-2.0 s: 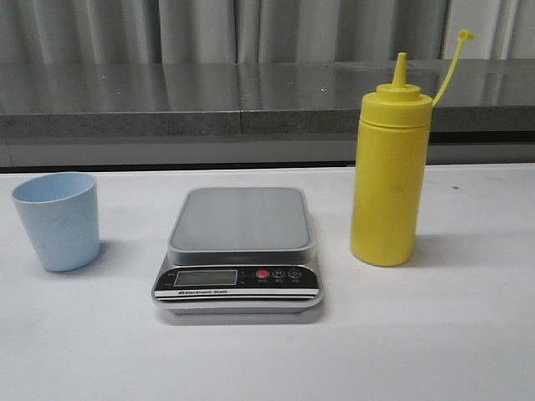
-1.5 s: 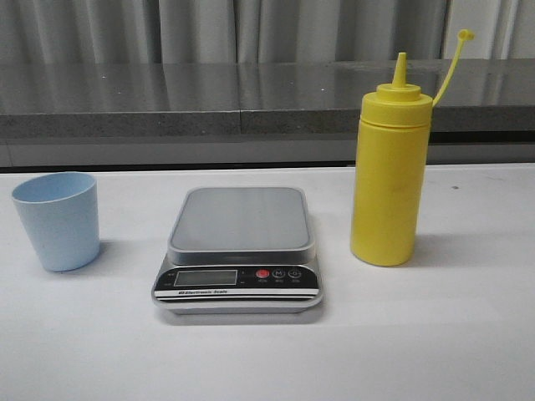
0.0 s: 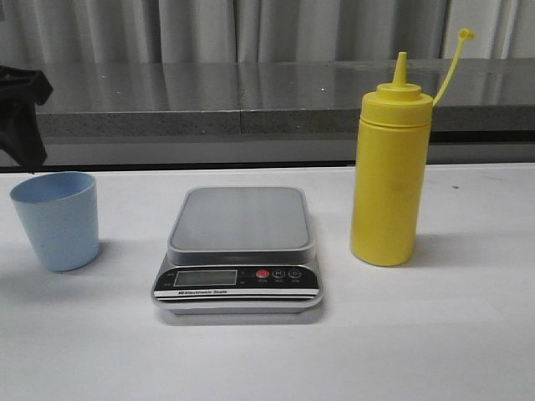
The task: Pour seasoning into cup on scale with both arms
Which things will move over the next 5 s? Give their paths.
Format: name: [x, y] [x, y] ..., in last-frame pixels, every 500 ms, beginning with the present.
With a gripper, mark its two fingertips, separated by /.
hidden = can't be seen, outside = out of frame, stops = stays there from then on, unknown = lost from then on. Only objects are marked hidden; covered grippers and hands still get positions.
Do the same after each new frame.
light blue cup: [58, 221] [63, 193] [69, 166] [122, 101] [206, 138] [235, 173] [236, 179] stops
robot's left gripper: outside/[33, 163] [9, 199]/[48, 196] [32, 188]/[35, 188] [84, 48]/[86, 47] [190, 106]/[192, 106] [226, 144]/[229, 144] [226, 146]/[230, 146] [204, 151]/[250, 150] [171, 46]/[221, 40] outside outside

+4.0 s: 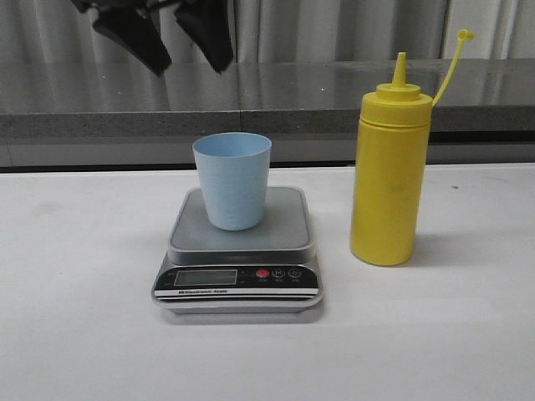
robot's left gripper: [171, 46]/[221, 40] outside outside stops
robot's right gripper: outside outside outside outside outside outside outside outside outside [456, 106]/[522, 97] [409, 161]/[469, 148]

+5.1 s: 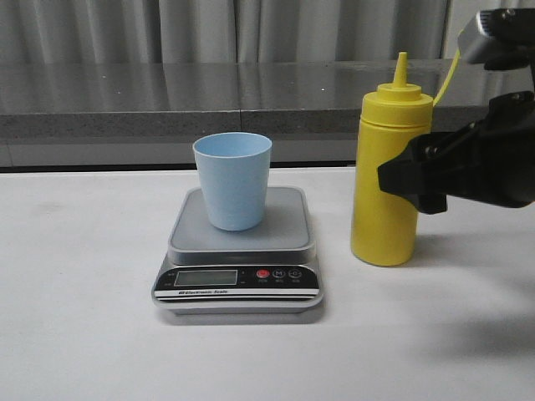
yellow squeeze bottle: [390, 171] [390, 171] [390, 171] [390, 171] [390, 171] [379, 161] [358, 145] [349, 139] [349, 126] [344, 117] [348, 114]
robot's right gripper: [407, 169]/[467, 156] [383, 188]/[439, 172] [388, 201]/[444, 185] [370, 161]/[425, 147] [371, 155]/[415, 144] [350, 161]/[391, 141] [326, 151]/[353, 117] [328, 161]/[335, 115] [328, 138]/[323, 88] [323, 147]/[307, 99] [336, 141]/[318, 93]

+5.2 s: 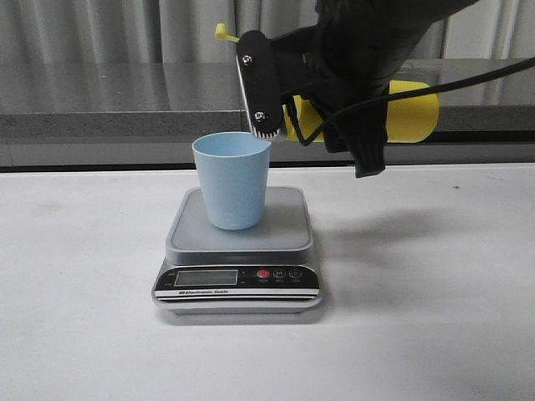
yellow squeeze bottle: [351, 113] [359, 75] [405, 75] [415, 99] [421, 96] [421, 104] [419, 127] [414, 152] [410, 167] stops
robot's right gripper: [334, 141]/[321, 92] [325, 90]/[350, 43] [371, 61]/[417, 40] [376, 91]/[418, 79] [384, 84]/[425, 74] [387, 68]/[428, 58] [402, 110]/[444, 99] [388, 149]/[428, 138] [385, 155]/[425, 143] [385, 155]/[425, 143] [390, 157]/[430, 146]

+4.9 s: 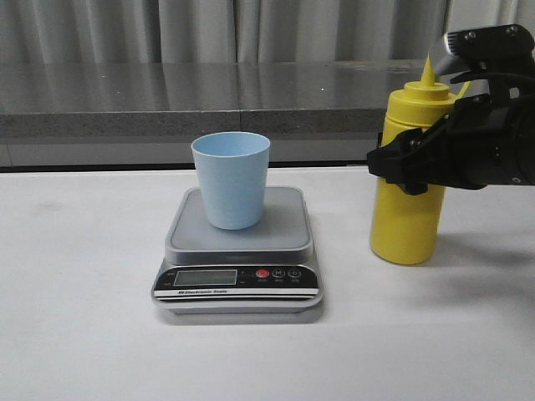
robot's right gripper: [388, 156]/[429, 145] [387, 161]/[435, 148] [387, 163]/[435, 149] [394, 173]/[444, 161] [424, 179]/[479, 168] [501, 127]/outside outside outside stops

